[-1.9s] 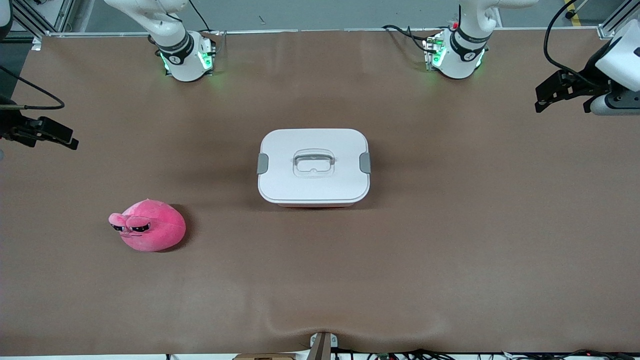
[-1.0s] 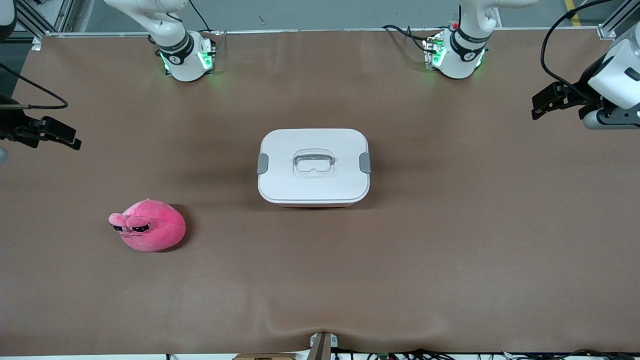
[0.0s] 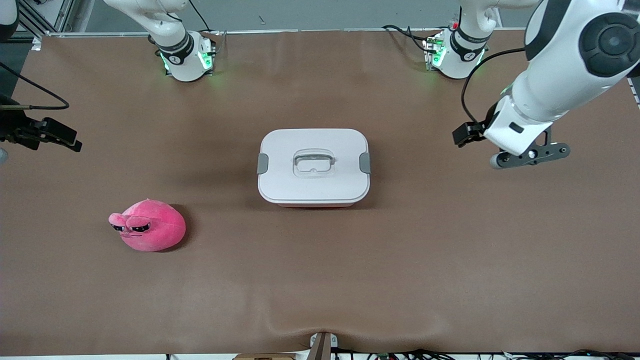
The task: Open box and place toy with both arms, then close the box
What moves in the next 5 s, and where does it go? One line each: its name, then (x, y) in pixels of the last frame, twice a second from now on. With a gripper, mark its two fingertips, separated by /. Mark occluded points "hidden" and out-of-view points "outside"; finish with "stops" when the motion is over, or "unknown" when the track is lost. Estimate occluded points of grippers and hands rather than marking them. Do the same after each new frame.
robot's left gripper: (460, 144)/(498, 137) (448, 148)/(485, 138) (421, 139)/(453, 120) (382, 141)/(405, 116) (361, 153)/(377, 124) (342, 161)/(351, 131) (330, 161)/(333, 132) (323, 163)/(321, 136) (314, 166)/(313, 141) (310, 166)/(310, 148) (310, 162)/(310, 155)
robot's right gripper: (39, 146)/(79, 148) (42, 149)/(81, 150) (62, 165)/(99, 166) (76, 188)/(111, 189) (99, 212)/(131, 212) (113, 220)/(143, 221) (118, 221)/(145, 220) (122, 221)/(147, 220) (126, 221)/(142, 220) (130, 221)/(139, 220) (134, 220)/(135, 220)

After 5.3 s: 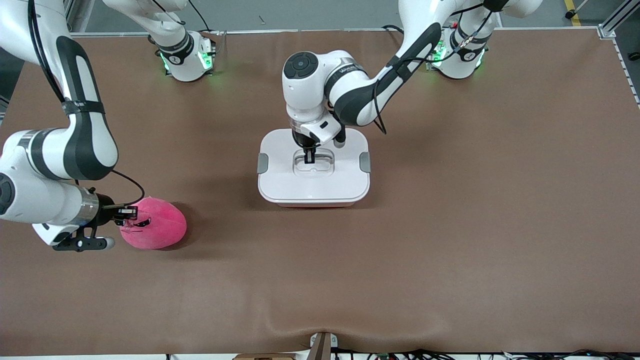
pink plush toy: (152, 223) (154, 219) (149, 215) (159, 210) (183, 195) (209, 179) (239, 164) (254, 162) (266, 162) (280, 159) (285, 158)
white box lid with grey handle: (314, 166) (314, 166) (323, 167) (357, 177) (399, 187) (424, 185) (441, 183) (452, 182) (459, 181) stops
robot's left gripper: (310, 161)/(310, 159) (310, 161)/(310, 159) (313, 157)/(313, 155) (356, 178)/(356, 176) (401, 182)/(401, 180) (425, 181)/(426, 179) (443, 179)/(444, 177) (456, 179)/(457, 177) (460, 178)/(461, 175) (466, 178)/(467, 176) (467, 178)/(468, 176)
robot's right gripper: (133, 216)/(134, 216) (124, 209)/(126, 209) (123, 205)/(125, 205) (131, 199)/(132, 199) (150, 176)/(152, 176) (183, 159)/(184, 158) (224, 140)/(225, 139) (243, 136)/(244, 135) (254, 136)/(255, 135) (281, 125)/(281, 124) (283, 126)/(282, 125)

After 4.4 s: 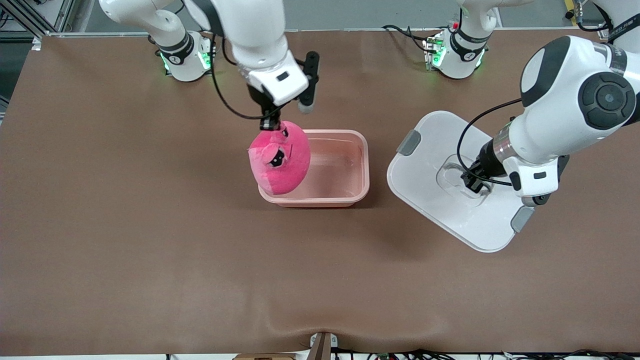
pink plush toy: (279, 159) (284, 159) (290, 158) (291, 164) (288, 162) (287, 163) (288, 164) (307, 169) (312, 170) stops
white box lid with grey handle: (461, 181) (462, 181) (464, 181) (464, 181) (464, 179) (463, 178) (463, 176) (459, 174) (451, 172) (442, 171) (432, 169)
robot's left gripper: (465, 178)/(466, 176) (467, 178)/(468, 176) (467, 178)/(468, 176) (467, 177)/(468, 175) (467, 176)/(468, 174) (467, 176)/(468, 173) (467, 173)/(469, 171) (463, 171)/(464, 169) (462, 171)/(463, 168) (449, 167)/(450, 164) (436, 166)/(437, 163)
robot's right gripper: (276, 127)/(276, 126) (283, 125)/(283, 124) (286, 133)/(286, 132) (286, 138)/(286, 136) (285, 139)/(285, 138) (284, 139)/(283, 138) (283, 140)/(282, 138) (286, 148)/(280, 127) (286, 151)/(279, 122) (284, 145)/(286, 116) (260, 138)/(273, 110)

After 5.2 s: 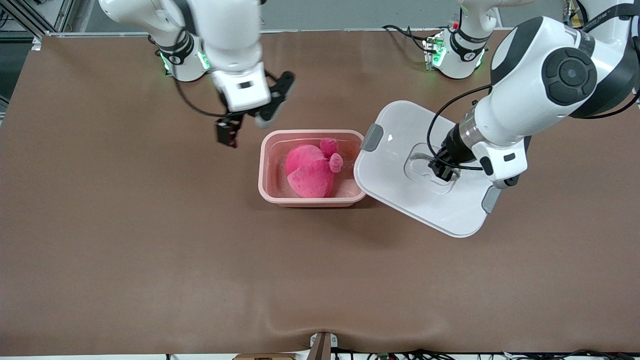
white box lid with grey handle: (428, 169) (396, 165) (365, 162) (338, 160) (322, 158) (318, 161) (314, 164) stops
robot's left gripper: (432, 166)/(433, 164) (405, 161)/(406, 159) (359, 157)/(359, 154) (336, 156)/(336, 153) (318, 152)/(318, 150) (316, 153)/(316, 151) (310, 158)/(310, 156) stops
robot's right gripper: (233, 145)/(251, 116) (135, 170)/(169, 143) (56, 162)/(100, 142) (52, 140)/(96, 136) (29, 137)/(67, 139) (27, 145)/(65, 147) (26, 144)/(64, 146) (20, 143)/(60, 145) (14, 144)/(55, 145) (14, 147)/(55, 146) (18, 149)/(58, 148)

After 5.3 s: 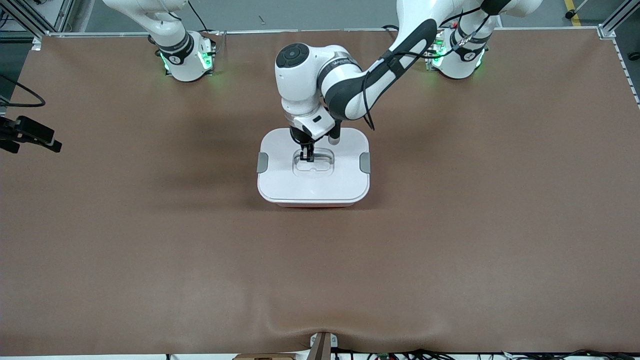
robot's left gripper: (310, 160)/(310, 159) (310, 160)/(310, 158) (310, 161)/(311, 159) (311, 161)/(311, 159) (311, 168)/(313, 154) (310, 167)/(313, 143) (337, 178)/(343, 150) (389, 199)/(399, 168) (442, 196)/(465, 170) (498, 184)/(532, 168) (526, 172)/(565, 163)

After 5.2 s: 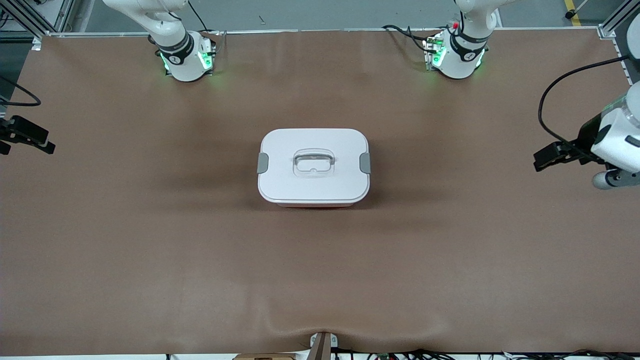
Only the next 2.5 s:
robot's left gripper: (538, 168)/(578, 161) (542, 152)/(585, 147) (542, 136)/(586, 133) (545, 116)/(589, 113) (540, 109)/(583, 108) (538, 110)/(581, 109)
robot's right gripper: (10, 151)/(52, 150) (17, 143)/(60, 143) (19, 141)/(62, 141) (18, 140)/(61, 141) (17, 141)/(59, 141) (22, 144)/(62, 145)

